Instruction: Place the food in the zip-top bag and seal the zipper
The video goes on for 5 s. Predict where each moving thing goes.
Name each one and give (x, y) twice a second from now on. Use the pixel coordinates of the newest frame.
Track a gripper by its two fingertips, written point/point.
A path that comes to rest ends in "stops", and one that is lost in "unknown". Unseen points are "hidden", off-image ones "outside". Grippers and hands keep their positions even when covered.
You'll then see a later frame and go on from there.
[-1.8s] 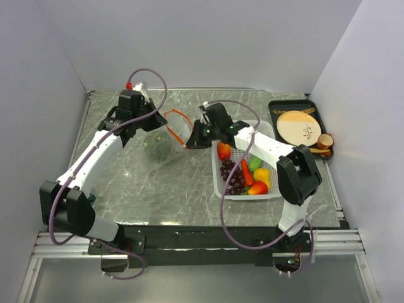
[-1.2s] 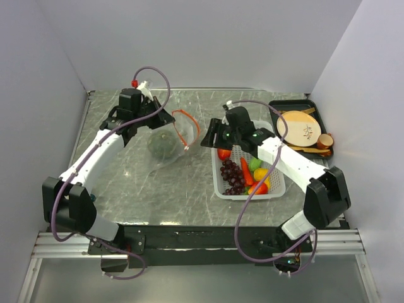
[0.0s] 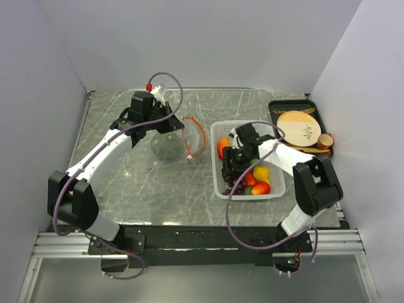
bunch of dark red grapes: (234, 179) (233, 179) (226, 150) (220, 122) (210, 115) (198, 122) (186, 129) (184, 134) (184, 140) stops
robot's left gripper: (184, 126)/(184, 126) (183, 126)/(183, 126) (182, 126)/(182, 126) (182, 127)/(182, 127) (181, 127)/(181, 127) (180, 126)/(180, 126) (175, 124)/(175, 124) (169, 120)/(169, 120) (167, 119)/(167, 119) stops
robot's right gripper: (223, 175)/(235, 175) (227, 177)/(230, 176) (228, 151)/(230, 151) (219, 116)/(222, 116) (203, 108)/(205, 109) (184, 127)/(186, 128) (180, 124)/(181, 126) (176, 129)/(181, 132) (178, 138)/(191, 138) (198, 131)/(210, 132) (195, 145)/(205, 147)

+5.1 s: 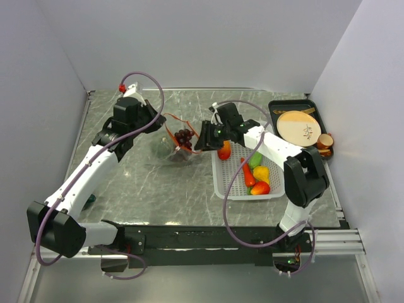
clear zip-top bag with orange zipper: (174, 141) (175, 141) (175, 141) (177, 140) (175, 138) (174, 136) (169, 135) (150, 139) (160, 149) (166, 151) (167, 151)
round green melon: (164, 146) (169, 143) (174, 141) (180, 136) (178, 137) (177, 138) (170, 139) (136, 145) (156, 146) stops
bunch of dark red grapes: (182, 141) (180, 146) (178, 150) (178, 152) (176, 150) (174, 148) (170, 146) (154, 148) (160, 160) (164, 162) (165, 163)
robot's left gripper: (164, 118)/(164, 118) (142, 106)/(143, 106) (146, 124)/(150, 122) (143, 137)/(157, 131) (148, 152)/(162, 148) (152, 148)/(161, 145) (148, 115)/(148, 115) (152, 124)/(152, 124) (157, 125)/(157, 125) (175, 130)/(175, 130) (179, 132)/(179, 132)
robot's right gripper: (195, 148)/(201, 149) (187, 113)/(187, 113) (179, 119)/(179, 119) (179, 118)/(179, 118) (180, 116)/(180, 116) (179, 116)/(180, 116) (180, 117)/(180, 117) (181, 131)/(182, 131) (191, 131)/(194, 131) (226, 138)/(236, 142) (223, 148)/(235, 152)

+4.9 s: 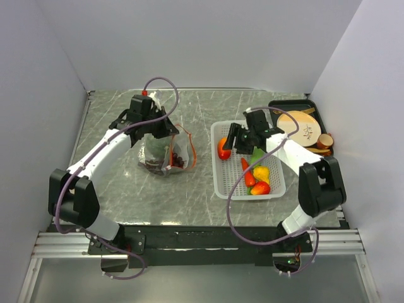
orange-red mango: (223, 148) (223, 149) (223, 148) (222, 141) (209, 140) (194, 142) (178, 144) (173, 142) (177, 143) stops
robot's right gripper: (224, 148)/(236, 152) (218, 146)/(230, 150) (221, 149)/(228, 151) (221, 142)/(229, 144) (200, 153)/(207, 152) (183, 156)/(190, 156) (174, 143)/(181, 143) (169, 139)/(179, 142) (176, 138)/(189, 141) (191, 127)/(206, 130) (239, 132)/(255, 139)

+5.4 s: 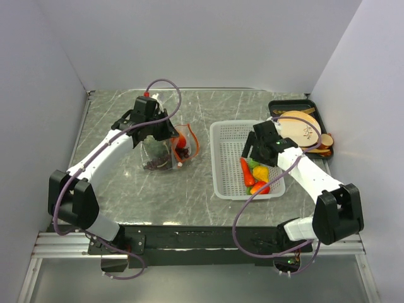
yellow pear: (261, 175) (261, 174) (258, 169) (252, 161) (233, 140) (232, 149) (233, 147) (233, 146) (233, 143) (235, 137) (234, 140)
light green gourd: (256, 157) hidden hidden (241, 151) (241, 153) (245, 156) (246, 157) (248, 157) stops
orange carrot with green top: (247, 174) (247, 174) (245, 175) (243, 175) (240, 175) stops
robot's right gripper: (246, 156)/(264, 162) (253, 170)/(270, 176) (254, 171)/(265, 175) (245, 158)/(256, 161) (230, 141)/(235, 143) (224, 144)/(235, 148) (230, 147)/(244, 151) (226, 145)/(240, 149) (229, 145)/(235, 148) (231, 139)/(237, 141) (230, 143)/(236, 145)

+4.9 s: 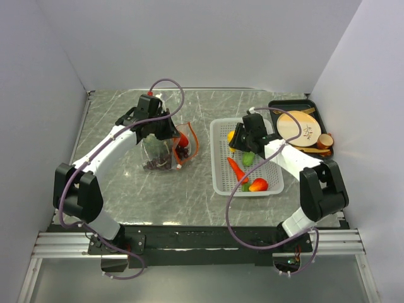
yellow pear: (234, 141) (226, 136) (202, 138) (186, 141) (173, 144) (170, 144) (179, 149) (184, 151) stops
robot's left gripper: (180, 135)/(180, 135) (180, 135)/(180, 135) (180, 135)/(180, 135) (180, 133)/(180, 133) (178, 130)/(178, 130) (177, 128)/(177, 128) (173, 125)/(174, 125) (176, 128)/(178, 127) (192, 138)/(202, 137) (190, 142)/(200, 142) (195, 142)/(197, 141)
robot's right gripper: (230, 144)/(237, 146) (225, 141)/(231, 141) (199, 144)/(204, 143) (182, 142)/(186, 141) (173, 149)/(177, 149) (174, 153)/(184, 153) (204, 127)/(220, 128) (240, 147)/(257, 152) stops

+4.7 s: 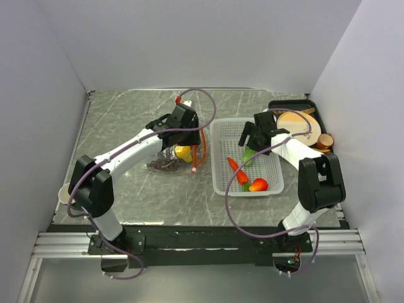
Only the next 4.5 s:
light green gourd: (249, 155) (249, 155) (249, 155) (237, 148) (218, 137) (194, 141) (200, 141) (199, 151) (194, 149) (189, 146)
robot's left gripper: (191, 142)/(200, 141) (195, 141)/(195, 141) (193, 137)/(193, 137) (187, 133)/(187, 133) (184, 132)/(184, 132) (185, 131)/(185, 131) (184, 130)/(184, 130) (186, 129)/(186, 129) (181, 139)/(181, 139) (186, 141)/(186, 141)
robot's right gripper: (241, 145)/(258, 151) (241, 145)/(258, 151) (242, 149)/(256, 154) (242, 151)/(250, 154) (225, 135)/(233, 137) (188, 140)/(196, 142) (196, 141)/(204, 142) (194, 152)/(202, 152) (189, 148)/(196, 147) (182, 145)/(188, 146)

